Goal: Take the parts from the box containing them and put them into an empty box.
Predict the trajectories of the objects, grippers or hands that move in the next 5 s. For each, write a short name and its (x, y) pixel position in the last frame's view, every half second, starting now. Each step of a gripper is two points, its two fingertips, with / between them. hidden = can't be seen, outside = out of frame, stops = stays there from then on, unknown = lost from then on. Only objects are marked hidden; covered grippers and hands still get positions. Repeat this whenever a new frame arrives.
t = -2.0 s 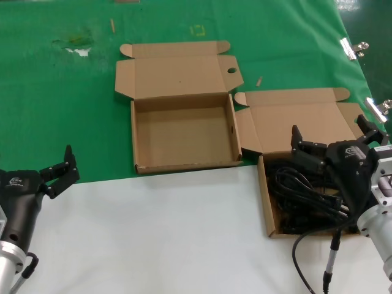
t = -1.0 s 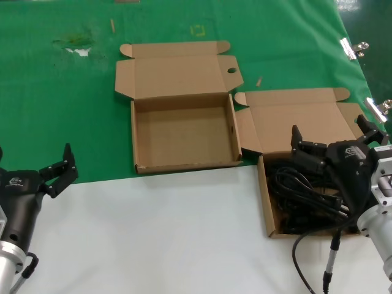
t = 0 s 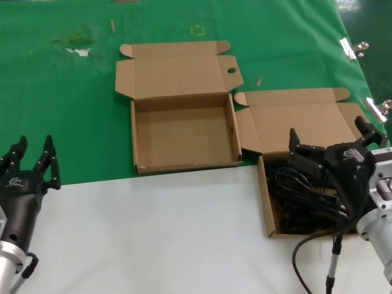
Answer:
bundled black power cable: (311, 195) (311, 195) (311, 195) (311, 195) (311, 195) (311, 195) (311, 195) (311, 195) (310, 196) (311, 194) (309, 182)
robot's left gripper: (22, 138)/(49, 138) (32, 136)/(40, 136) stops
robot's right gripper: (292, 132)/(356, 119) (287, 137)/(347, 114) (294, 146)/(342, 105) (311, 202)/(336, 144) (328, 232)/(342, 170) (338, 233)/(353, 174) (339, 230)/(351, 179) (333, 224)/(342, 188) (329, 216)/(332, 202) (330, 208)/(332, 199) (338, 194)/(339, 188)

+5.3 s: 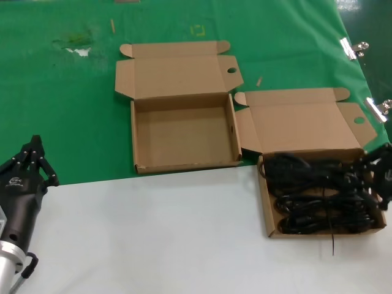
bundled black power cable: (307, 174) (287, 133) (241, 122) (203, 117) (183, 122) (181, 127) stops
robot's left gripper: (34, 136)/(38, 136) (34, 136)/(38, 136) (34, 136)/(38, 136) (34, 136)/(38, 136) (34, 136)/(38, 136) (34, 136)/(38, 136) (34, 136)/(38, 136) (34, 136)/(38, 136) (34, 136)/(38, 136) (31, 136)/(41, 136) (24, 137)/(47, 137)
robot's right gripper: (334, 178)/(335, 172) (310, 140)/(311, 134) (263, 124)/(264, 119) (223, 119)/(223, 114) (201, 125)/(201, 120) (199, 129)/(199, 123) (202, 128)/(202, 113) (223, 128)/(228, 92) (246, 134)/(262, 84) (243, 136)/(267, 80) (240, 132)/(276, 80)

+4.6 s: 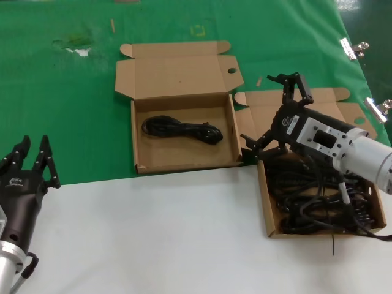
robot's left gripper: (30, 136)/(42, 136) (20, 138)/(50, 138) (5, 142)/(62, 142) outside/(67, 145) stops
robot's right gripper: (242, 136)/(268, 80) (241, 131)/(279, 81) (248, 127)/(297, 86) (265, 125)/(322, 97) (288, 128)/(350, 114) (293, 129)/(356, 117) stops

